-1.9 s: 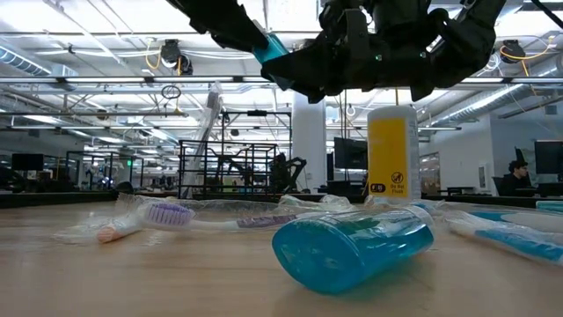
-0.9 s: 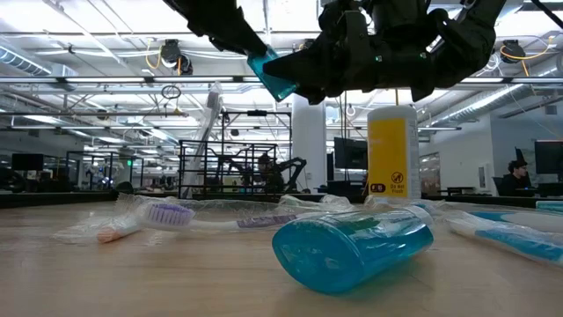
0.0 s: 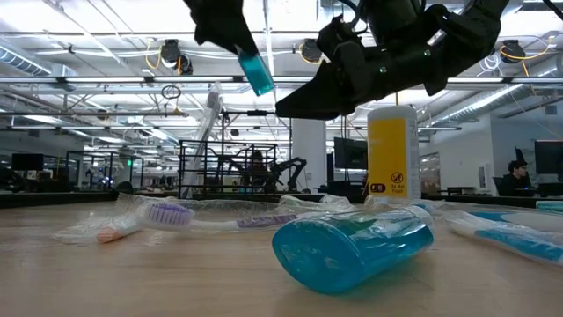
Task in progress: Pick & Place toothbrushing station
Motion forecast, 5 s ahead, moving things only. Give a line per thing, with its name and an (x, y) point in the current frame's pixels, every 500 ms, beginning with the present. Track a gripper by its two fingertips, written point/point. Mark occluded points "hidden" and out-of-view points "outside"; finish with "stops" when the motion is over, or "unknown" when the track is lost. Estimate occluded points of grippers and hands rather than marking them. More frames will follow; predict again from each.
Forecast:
small blue mouthwash bottle: (253, 69) (225, 107) (202, 109) (231, 103) (221, 123) (220, 156) (226, 168) (223, 170) stops
wrapped gray toothbrush: (201, 140) (197, 141) (188, 139) stops
robot's left gripper: (254, 59)/(257, 55) (227, 99)/(232, 97) (207, 100)/(211, 99) (234, 96)/(239, 93) (225, 117)/(228, 115) (225, 152)/(228, 151) (231, 156)/(234, 155) (225, 162)/(228, 162) (223, 162)/(227, 162) (229, 165)/(231, 163) (227, 168)/(229, 166)
robot's right gripper: (278, 107)/(278, 113) (277, 107)/(278, 113) (278, 108)/(279, 113) (277, 105)/(278, 111) (277, 107)/(278, 113) (281, 119)/(282, 124) stops

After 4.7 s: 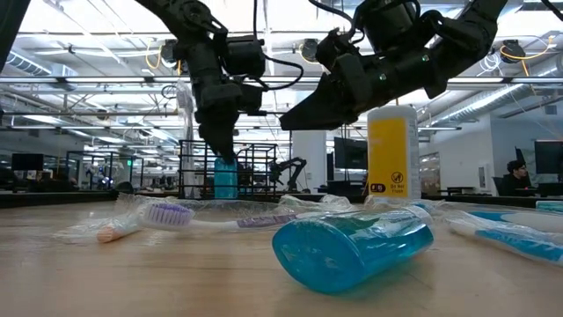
small blue mouthwash bottle: (225, 173) (220, 171) (215, 168) (217, 170) (220, 173) stops
robot's left gripper: (229, 167)/(231, 164) (227, 168)/(228, 166) (218, 158)/(220, 157) (223, 162)/(225, 161) (221, 168)/(224, 168) (220, 168)/(224, 166) (226, 145)/(230, 142) (221, 89)/(223, 83) (190, 77)/(190, 69) (168, 53)/(161, 41) (163, 54)/(154, 43)
robot's right gripper: (282, 121)/(283, 127) (283, 123)/(283, 127) (281, 122)/(283, 125) (281, 122)/(283, 125) (281, 122)/(283, 125) (281, 122)/(283, 125) (281, 120)/(282, 124) (281, 120)/(283, 125) (294, 146)/(299, 155) (292, 141)/(295, 149) (287, 153)/(296, 154)

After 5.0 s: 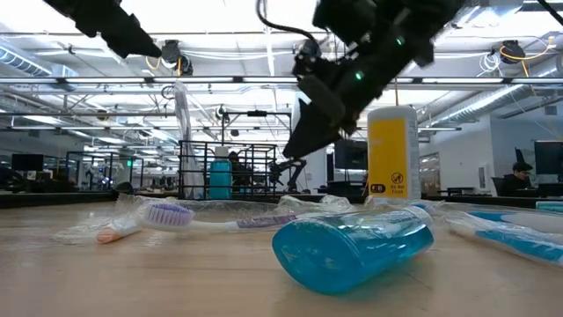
wrapped white toothbrush: (339, 207) (339, 207) (343, 207) (346, 198) (331, 144) (283, 66) (261, 84) (253, 107) (251, 116) (250, 115) (252, 126)
robot's left gripper: (163, 54)/(154, 43) (160, 60)/(151, 49) (161, 61)/(153, 50) (161, 61)/(154, 50) (163, 65)/(155, 54) (172, 64)/(164, 55) (178, 55)/(169, 49) stops
robot's right gripper: (287, 153)/(296, 154) (296, 198)/(307, 195) (315, 216)/(324, 214) (310, 212)/(311, 212) (300, 134)/(300, 135) (261, 27)/(262, 28) (253, 54)/(254, 55) (243, 85)/(244, 85) (240, 96)/(241, 97) (242, 86)/(242, 87) (241, 100)/(243, 102)

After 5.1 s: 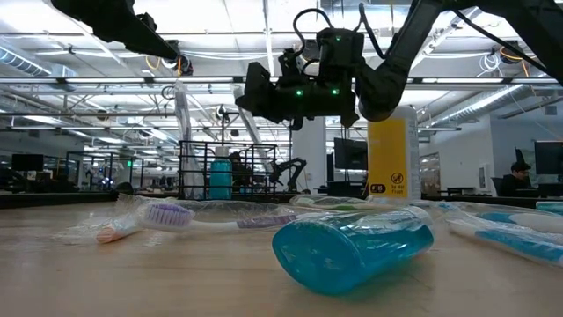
wrapped white toothbrush: (252, 129) (253, 135) (253, 141) (253, 146) (253, 146) (249, 139) (235, 108) (251, 98) (254, 97) (253, 129) (252, 144)
robot's right gripper: (240, 100)/(244, 103) (239, 99)/(248, 105) (240, 103)/(253, 109) (238, 127)/(252, 134) (239, 133)/(247, 136) (239, 124)/(239, 124) (227, 90)/(227, 90) (256, 61)/(256, 61) (255, 73)/(255, 73) (248, 104)/(248, 104) (252, 106)/(252, 106)

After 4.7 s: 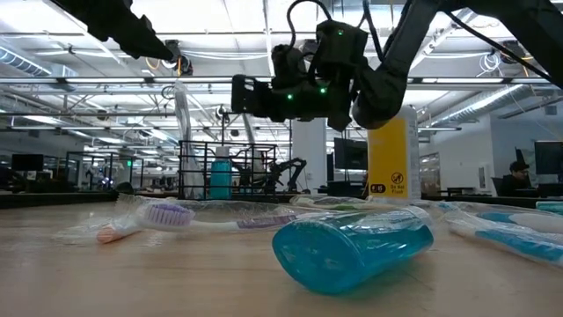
wrapped green toothbrush: (347, 205) (347, 205) (347, 205) (347, 205) (347, 205) (347, 205) (347, 205) (347, 205) (348, 204) (350, 164) (311, 99)
robot's right gripper: (248, 101)/(248, 101) (251, 115)/(251, 115) (247, 114)/(259, 115) (251, 93)/(269, 89) (291, 135)/(303, 134) (310, 182)/(320, 182) (319, 209)/(328, 206) (325, 210)/(328, 209) (324, 206)/(326, 206) (316, 160)/(317, 160) (290, 81)/(291, 81)

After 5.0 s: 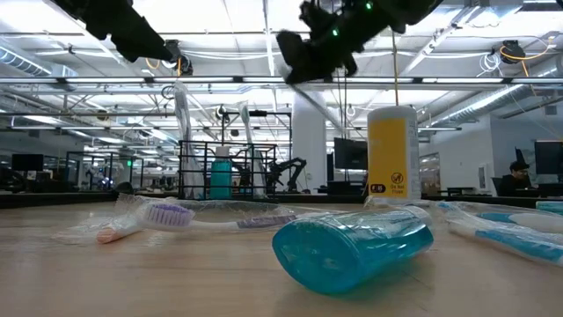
wrapped green toothbrush: (311, 99) (267, 64) (257, 81) (246, 97) (254, 106) (254, 135) (255, 141) (252, 136) (250, 136) (250, 131) (258, 123)
robot's right gripper: (290, 81)/(291, 81) (252, 37)/(253, 38) (234, 59)/(234, 59) (240, 62)/(240, 63) (243, 77)/(243, 77) (240, 101)/(242, 102) (243, 106)/(248, 106) (235, 100)/(251, 100) (223, 109)/(236, 114) (232, 97)/(235, 98) (246, 85)/(248, 85)

